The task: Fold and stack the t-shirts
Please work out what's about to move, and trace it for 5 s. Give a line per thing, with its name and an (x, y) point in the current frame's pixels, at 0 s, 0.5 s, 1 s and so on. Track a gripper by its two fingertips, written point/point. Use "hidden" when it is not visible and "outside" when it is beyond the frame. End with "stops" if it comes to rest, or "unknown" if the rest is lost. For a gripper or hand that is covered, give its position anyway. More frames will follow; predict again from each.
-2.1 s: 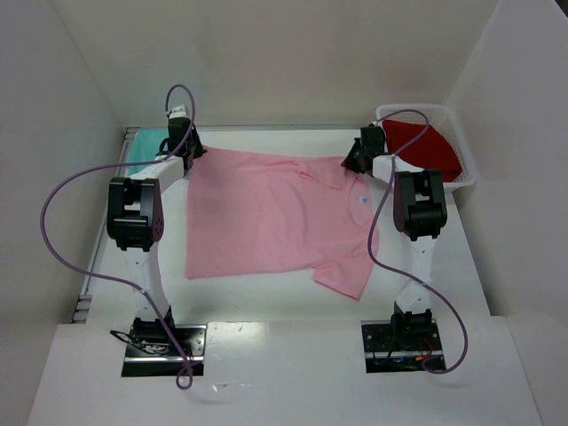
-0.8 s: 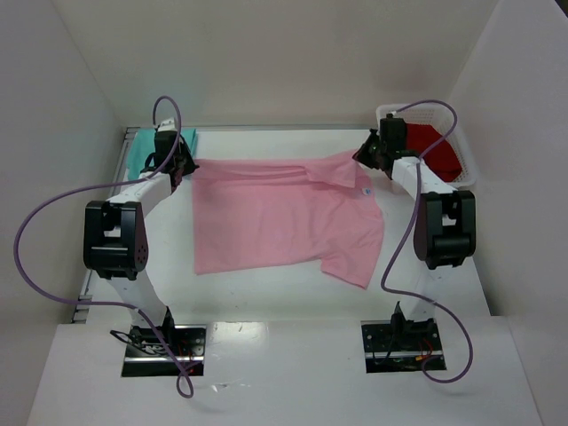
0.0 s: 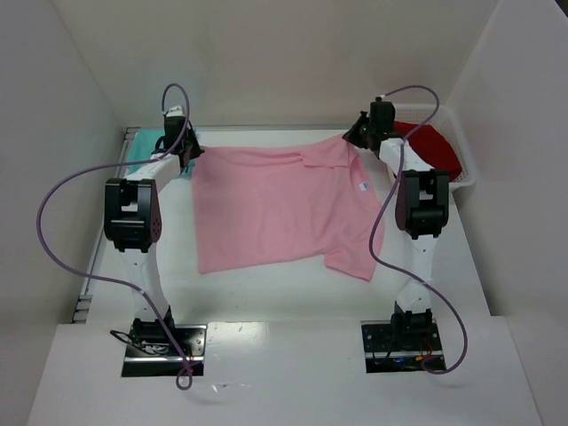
robot's left gripper: (196, 149)/(196, 149) (196, 140)/(196, 140) (197, 144)/(197, 144) (198, 144)/(198, 144) (198, 144)/(198, 144) (197, 151)/(197, 151) (199, 162)/(199, 162) (202, 169)/(202, 169) (201, 176)/(201, 176) (202, 180)/(202, 180) (189, 171)/(208, 167)
robot's right gripper: (344, 137)/(344, 137) (339, 144)/(341, 146) (334, 149)/(341, 154) (333, 155)/(341, 160) (336, 158)/(336, 158) (341, 125)/(341, 125) (345, 157)/(345, 157) (346, 167)/(346, 167) (347, 180)/(347, 180) (350, 187)/(353, 189) (346, 171)/(357, 179)

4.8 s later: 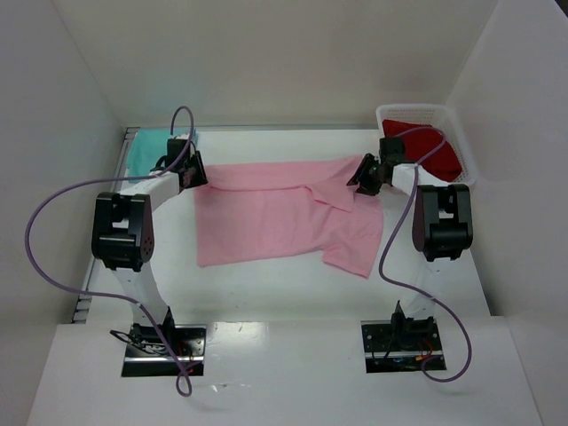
robot's left gripper: (197, 181)/(206, 179) (192, 166)/(212, 162) (206, 174)/(223, 170) (205, 174)/(223, 169) (201, 175)/(220, 169) (204, 170)/(222, 165) (207, 164)/(224, 160) (209, 159)/(227, 156) (200, 155)/(225, 150) (203, 194)/(229, 188) (189, 209)/(216, 200)
robot's right gripper: (348, 184)/(357, 190) (342, 156)/(353, 163) (342, 171)/(349, 176) (347, 175)/(354, 179) (349, 174)/(356, 178) (355, 175)/(359, 178) (356, 180)/(361, 182) (357, 182)/(361, 185) (352, 138)/(370, 148) (340, 169)/(362, 181) (359, 196)/(379, 215)

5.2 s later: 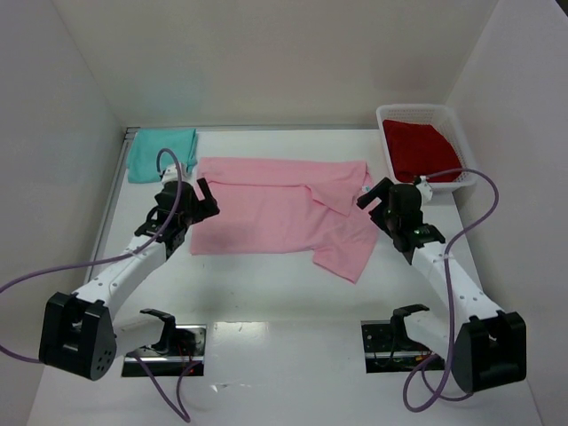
pink t-shirt: (286, 211) (286, 211) (286, 211) (286, 211) (286, 211) (286, 210) (286, 210) (286, 209) (286, 209) (285, 207) (284, 200)
robot's left gripper: (188, 210)/(214, 201) (188, 224)/(214, 215) (186, 223)/(212, 213) (184, 226)/(210, 216) (178, 234)/(203, 221) (184, 249)/(208, 235) (188, 251)/(210, 240) (194, 249)/(205, 244) (199, 246)/(199, 246) (196, 221)/(196, 221) (196, 190)/(196, 190)
robot's right gripper: (360, 199)/(380, 219) (358, 228)/(378, 248) (346, 249)/(366, 263) (353, 257)/(357, 259) (353, 256)/(356, 258) (350, 251)/(353, 253) (349, 250)/(353, 253) (348, 248)/(352, 250) (348, 248)/(352, 250) (347, 218)/(347, 218) (362, 192)/(362, 192)

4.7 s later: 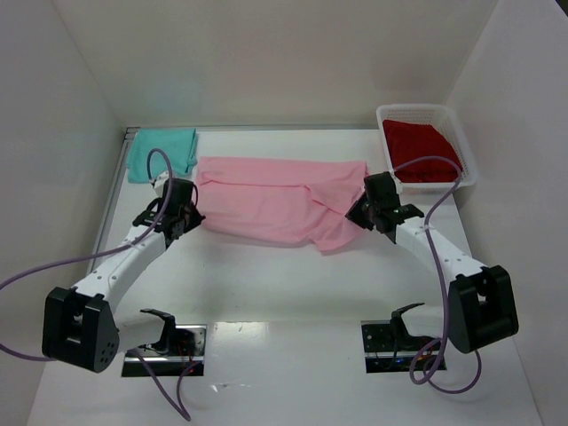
pink t-shirt: (284, 202) (284, 197) (285, 192) (284, 187) stops
robot's left gripper: (196, 218)/(196, 218) (197, 188)/(197, 188) (203, 182)/(203, 182) (200, 181)/(200, 181) (202, 179)/(202, 179) (192, 173)/(215, 163) (246, 157)/(268, 156) (275, 185)/(297, 185) (260, 191)/(284, 192) (253, 194)/(277, 195) (253, 194)/(277, 196)
robot's right gripper: (347, 215)/(347, 215) (362, 191)/(362, 191) (358, 181)/(358, 181) (359, 177)/(359, 177) (357, 175)/(357, 175) (350, 156)/(363, 166) (352, 176)/(363, 184) (349, 189)/(360, 197) (349, 192)/(357, 198) (350, 188)/(352, 190) (350, 162)/(352, 164)

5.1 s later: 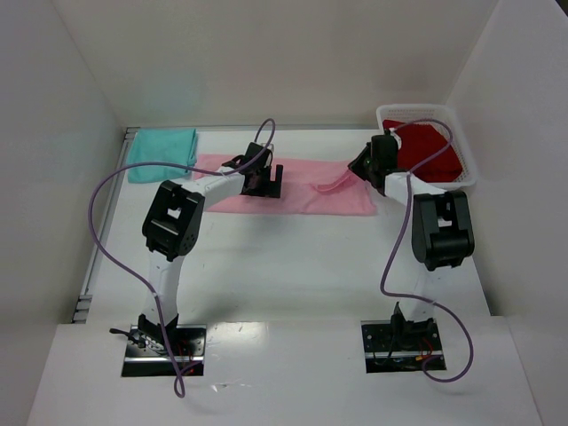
robot's left gripper: (253, 194)/(277, 196) (253, 194)/(277, 196) (253, 194)/(277, 196) (253, 194)/(277, 196) (253, 193)/(278, 196) (251, 192)/(275, 194) (221, 168)/(247, 169) (233, 169)/(251, 185) (239, 167)/(246, 190) (237, 177)/(244, 198) (238, 192)/(247, 211)
robot's right gripper: (350, 165)/(352, 167) (344, 154)/(359, 165) (349, 165)/(356, 169) (330, 189)/(336, 192) (324, 168)/(333, 172) (324, 162)/(337, 168) (334, 159)/(348, 166) (332, 176)/(347, 182) (332, 180)/(347, 186) (332, 180)/(349, 188) (333, 173)/(352, 182)

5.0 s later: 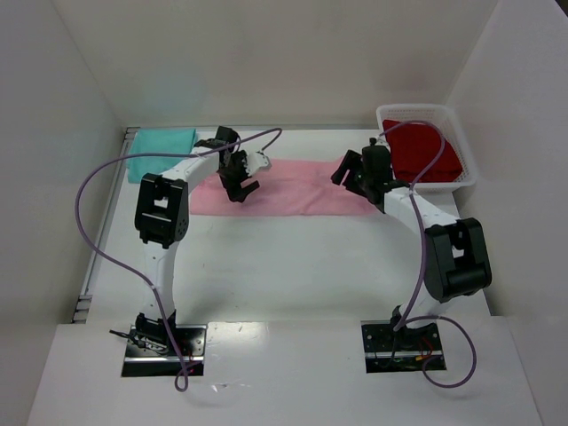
pink t-shirt: (282, 187) (289, 203) (293, 210) (295, 218) (289, 224) (283, 226) stops
robot's left gripper: (236, 181)/(244, 202) (247, 206)/(257, 225) (256, 218)/(271, 237) (264, 232)/(279, 251) (262, 247)/(278, 265) (264, 255)/(280, 274) (275, 262)/(290, 282) (273, 242)/(291, 264) (253, 216)/(280, 231) (258, 247)/(284, 259) (263, 260)/(288, 273)
robot's right gripper: (333, 177)/(350, 185) (333, 173)/(352, 181) (333, 191)/(351, 199) (335, 193)/(353, 202) (313, 182)/(332, 189) (293, 173)/(311, 180) (281, 173)/(299, 179) (276, 170)/(294, 174) (285, 135)/(306, 139) (293, 175)/(313, 180) (286, 174)/(305, 178)

